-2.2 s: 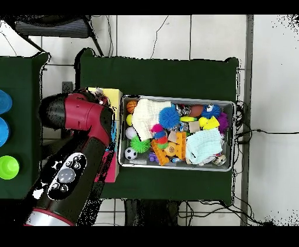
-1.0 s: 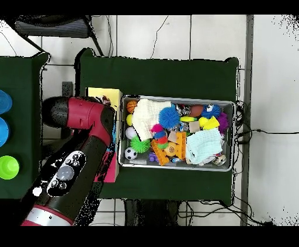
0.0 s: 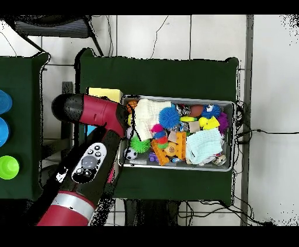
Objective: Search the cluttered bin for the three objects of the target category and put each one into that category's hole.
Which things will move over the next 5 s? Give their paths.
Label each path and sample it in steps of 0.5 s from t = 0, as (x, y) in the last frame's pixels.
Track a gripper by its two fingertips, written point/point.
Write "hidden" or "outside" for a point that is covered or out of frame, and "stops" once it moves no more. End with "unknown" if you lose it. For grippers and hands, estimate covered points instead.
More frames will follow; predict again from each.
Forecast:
gripper: (109, 107)/(109, 107) (111, 99)/(111, 99) (110, 99)/(110, 99) (106, 102)/(106, 102) (103, 105)/(103, 105) (108, 104)/(108, 104) (113, 99)/(113, 99) (139, 89)/(139, 90) (150, 85)/(159, 90) (145, 88)/(155, 92) (141, 91)/(150, 95)

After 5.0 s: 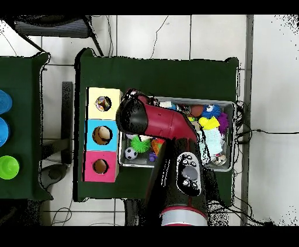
blue spiky ball: hidden (169, 117) (169, 117) (169, 117) (170, 118) (168, 120) (163, 124) (160, 125) (157, 125) (159, 123) (162, 124)
gripper: (141, 91)/(150, 95) (133, 99)/(142, 102) (136, 105)/(145, 108) (144, 105)/(153, 108) (155, 110)/(164, 114) (155, 120)/(163, 124) (149, 123)/(156, 127) (148, 123)/(154, 126) (146, 125)/(146, 125) (148, 124)/(148, 124) (152, 121)/(152, 121)

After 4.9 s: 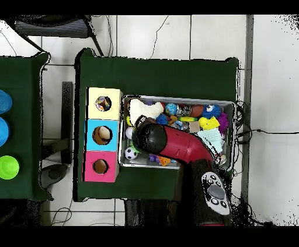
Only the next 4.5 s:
cream knitted cloth: (145, 114) (152, 114) (158, 122) (162, 129) (168, 128) (171, 126) (171, 127) (163, 126) (151, 134) (144, 139)
blue spiky ball: (162, 124) hidden hidden hidden hidden hidden hidden hidden hidden (148, 147)
gripper: (150, 123)/(150, 123) (156, 119)/(156, 119) (160, 130)/(160, 130) (163, 141)/(163, 141) (168, 138)/(168, 138) (171, 137)/(171, 137) (170, 136)/(170, 136) (164, 134)/(164, 134) (151, 146)/(151, 146) (141, 151)/(141, 151)

